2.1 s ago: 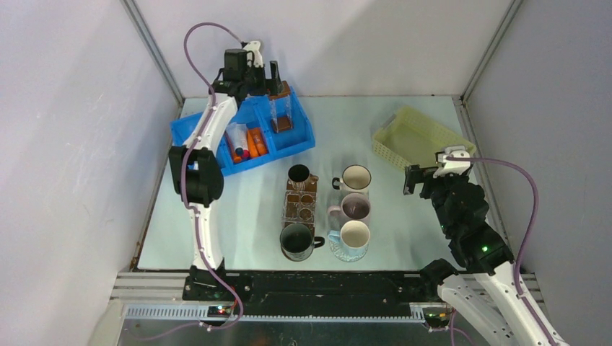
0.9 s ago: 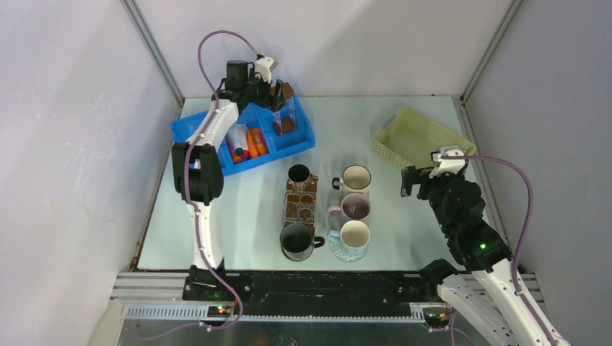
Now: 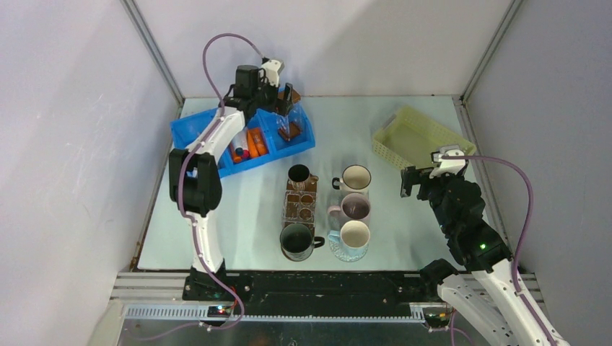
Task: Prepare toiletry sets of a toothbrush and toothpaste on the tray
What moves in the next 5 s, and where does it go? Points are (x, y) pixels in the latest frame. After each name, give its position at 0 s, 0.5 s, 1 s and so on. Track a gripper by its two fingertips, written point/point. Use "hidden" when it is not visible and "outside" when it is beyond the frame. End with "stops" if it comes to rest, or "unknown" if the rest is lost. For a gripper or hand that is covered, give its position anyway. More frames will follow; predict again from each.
clear holder rack with brown wooden ends: (288, 115) (288, 116) (287, 117) (284, 116) (280, 112) (279, 113) (309, 146) (325, 159) stops
robot's left gripper: (272, 97)/(293, 105) (276, 85)/(295, 98) (279, 97)/(293, 107) (275, 96)/(290, 106) (252, 62)/(273, 66) (262, 83)/(283, 79) (277, 95)/(283, 94) (261, 125)/(285, 119) (233, 151)/(261, 149) (214, 155)/(245, 154) (208, 154)/(239, 153)
robot's right gripper: (403, 170)/(437, 165) (403, 170)/(437, 165) (401, 170)/(434, 165) (398, 171)/(431, 165) (392, 165)/(424, 152) (358, 163)/(383, 142) (326, 157)/(347, 138) (359, 133)/(384, 127) (347, 139)/(363, 127) (338, 156)/(346, 143) (341, 156)/(344, 149)

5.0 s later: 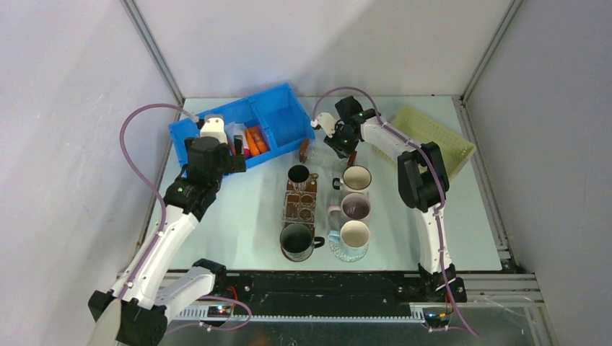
clear holder rack with brown wooden ends: (328, 156) (354, 144) (372, 148) (390, 161) (402, 196) (403, 203) (405, 203) (397, 201) (401, 202) stops
robot's right gripper: (342, 155)/(345, 149) (367, 144)/(370, 140) (379, 130)/(385, 126) (403, 169)/(409, 168) (406, 204)/(410, 204) (402, 201)/(410, 202) (395, 199)/(401, 200) (395, 193)/(395, 193) (401, 192)/(404, 195) (407, 189)/(422, 198) (399, 187)/(426, 194)

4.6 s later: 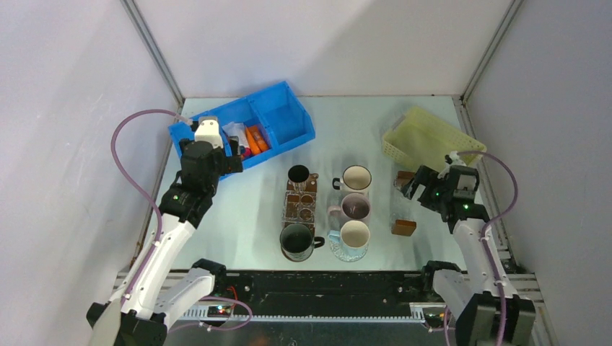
clear holder rack with brown wooden ends: (404, 203) (404, 203) (402, 203) (393, 208) (390, 209) stops
robot's left gripper: (204, 153)/(235, 152) (203, 153)/(235, 151) (194, 158)/(226, 154) (190, 161)/(222, 156) (188, 161)/(220, 156) (188, 161)/(220, 155) (190, 160)/(221, 152) (207, 146)/(232, 134) (233, 128)/(250, 120) (233, 139)/(246, 133) (237, 145)/(242, 143)
robot's right gripper: (402, 189)/(425, 199) (397, 188)/(425, 194) (394, 195)/(415, 198) (382, 200)/(405, 201) (378, 202)/(400, 203) (379, 196)/(407, 198) (412, 174)/(442, 183) (434, 171)/(467, 181) (442, 180)/(475, 191) stops

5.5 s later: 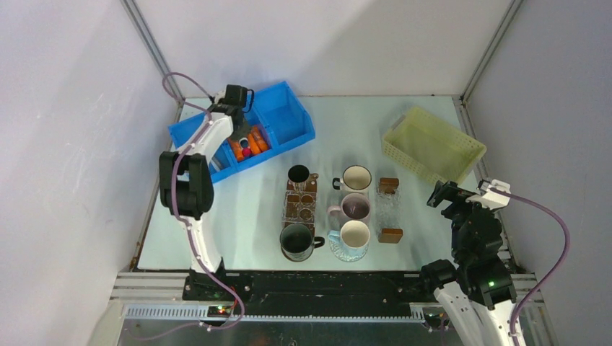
white toothpaste tube with dark cap: (240, 132) (256, 121) (288, 113) (338, 134) (362, 155) (370, 162) (380, 164) (391, 165) (393, 170) (395, 176) (396, 180)
robot's left gripper: (240, 138)/(244, 136) (250, 129)/(254, 128) (279, 133)/(284, 134) (319, 153)/(323, 157) (341, 170)/(345, 174) (349, 173)/(352, 178) (348, 170)/(356, 181) (326, 153)/(351, 178) (266, 142)/(297, 155) (192, 159)/(225, 153) (185, 162)/(217, 153)
robot's right gripper: (439, 181)/(472, 192) (430, 180)/(463, 187) (404, 173)/(435, 171) (387, 161)/(412, 159) (379, 143)/(397, 145) (381, 143)/(390, 145) (388, 146)/(388, 146) (405, 146)/(405, 146) (416, 149)/(416, 149) (403, 161)/(403, 161) (401, 161)/(401, 161)

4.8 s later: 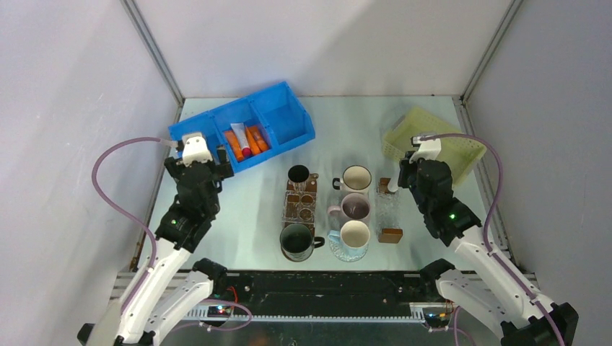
robot's left gripper: (187, 162)/(219, 154) (185, 162)/(217, 153) (185, 162)/(217, 153) (185, 163)/(216, 153) (193, 161)/(224, 152) (222, 132)/(251, 123) (241, 130)/(258, 124) (248, 142)/(253, 140) (249, 148)/(257, 144) (252, 147)/(256, 145) (249, 138)/(249, 137)
robot's right gripper: (402, 161)/(402, 161) (402, 162)/(402, 162) (403, 168)/(403, 168) (399, 173)/(399, 173) (393, 169)/(420, 170) (424, 165)/(458, 171) (434, 170)/(469, 178) stops

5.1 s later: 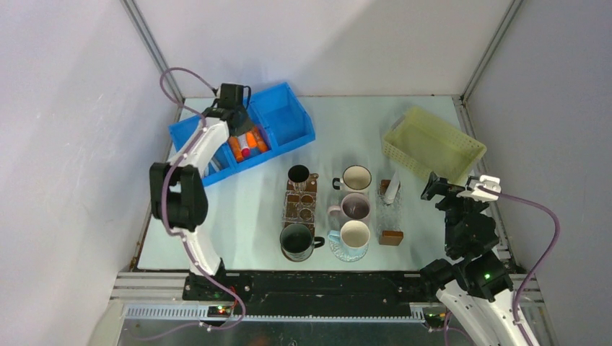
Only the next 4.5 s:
orange toothpaste tube: (249, 134) (269, 121) (306, 126) (336, 161) (345, 185) (350, 194) (350, 201) (361, 201) (388, 185) (399, 190)
robot's left gripper: (248, 130)/(248, 130) (269, 124)/(269, 124) (305, 131)/(305, 131) (333, 166)/(334, 167) (340, 190)/(340, 190) (345, 198)/(345, 198) (346, 195)/(343, 206) (330, 160)/(337, 195) (285, 136)/(313, 151) (255, 142)/(285, 142)
robot's right gripper: (433, 172)/(468, 179) (426, 169)/(462, 168) (386, 182)/(413, 158) (373, 196)/(387, 158) (365, 199)/(371, 162) (359, 197)/(359, 179) (359, 190)/(359, 189) (371, 188)/(372, 188) (395, 172)/(395, 172) (405, 179)/(405, 179)

